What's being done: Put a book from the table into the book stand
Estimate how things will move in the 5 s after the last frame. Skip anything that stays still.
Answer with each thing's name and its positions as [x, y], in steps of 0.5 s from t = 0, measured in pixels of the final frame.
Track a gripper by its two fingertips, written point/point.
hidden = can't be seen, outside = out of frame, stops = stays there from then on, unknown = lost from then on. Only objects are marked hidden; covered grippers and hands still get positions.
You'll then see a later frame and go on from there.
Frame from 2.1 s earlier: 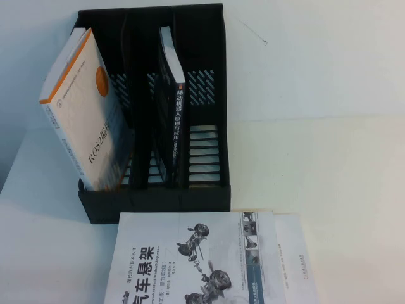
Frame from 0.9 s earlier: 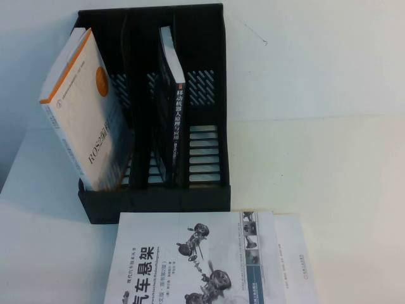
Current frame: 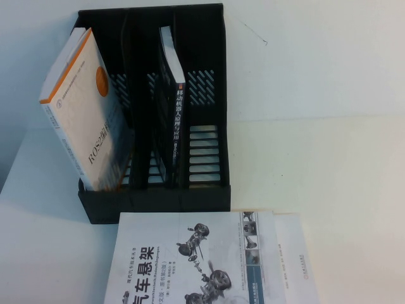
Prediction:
left gripper: outside outside outside outside outside [128, 271]/[121, 282] [106, 235]/[95, 245] [100, 251]/[79, 268] [107, 261]/[90, 279] [119, 261]/[105, 281] [120, 261]/[107, 280]
right gripper: outside outside outside outside outside [313, 250]/[319, 258] [272, 254]/[284, 268] [294, 232]/[307, 246] [372, 188]/[376, 196] outside outside

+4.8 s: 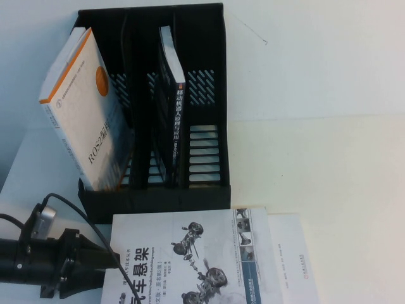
white book with car chassis cover: [190, 269] [190, 269] [195, 269] [194, 269] [183, 268] [174, 260] [155, 236] [120, 113] [120, 23] [139, 29] [154, 59]
black book with white lettering: [170, 108] [170, 108] [170, 108] [170, 108] [170, 108] [170, 108] [170, 108] [170, 108] [170, 108] [163, 108] [152, 109]
left gripper: [120, 261]/[106, 280] [121, 261]/[108, 280] [129, 262]/[115, 280] [131, 262]/[118, 280] [130, 266]/[121, 274] [123, 253]/[117, 258] [108, 226]/[104, 232] [62, 92]/[57, 101] outside outside [152, 37]/[137, 39]
right gripper: outside [391, 217]/[393, 228] [331, 219]/[333, 235] [277, 250]/[289, 264] [257, 261]/[273, 272] [254, 259]/[266, 268] [267, 239]/[282, 253] [325, 222]/[351, 251] outside outside outside

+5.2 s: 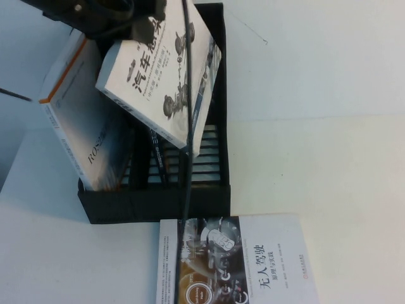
white book with car chassis cover: [161, 73] [171, 83] [175, 92] [180, 97] [190, 98] [198, 98] stops
left gripper: [152, 37]/[137, 39] [164, 56]/[150, 56] [169, 69]/[155, 68] [174, 71]/[160, 69] [176, 55]/[164, 54] outside outside outside outside outside outside

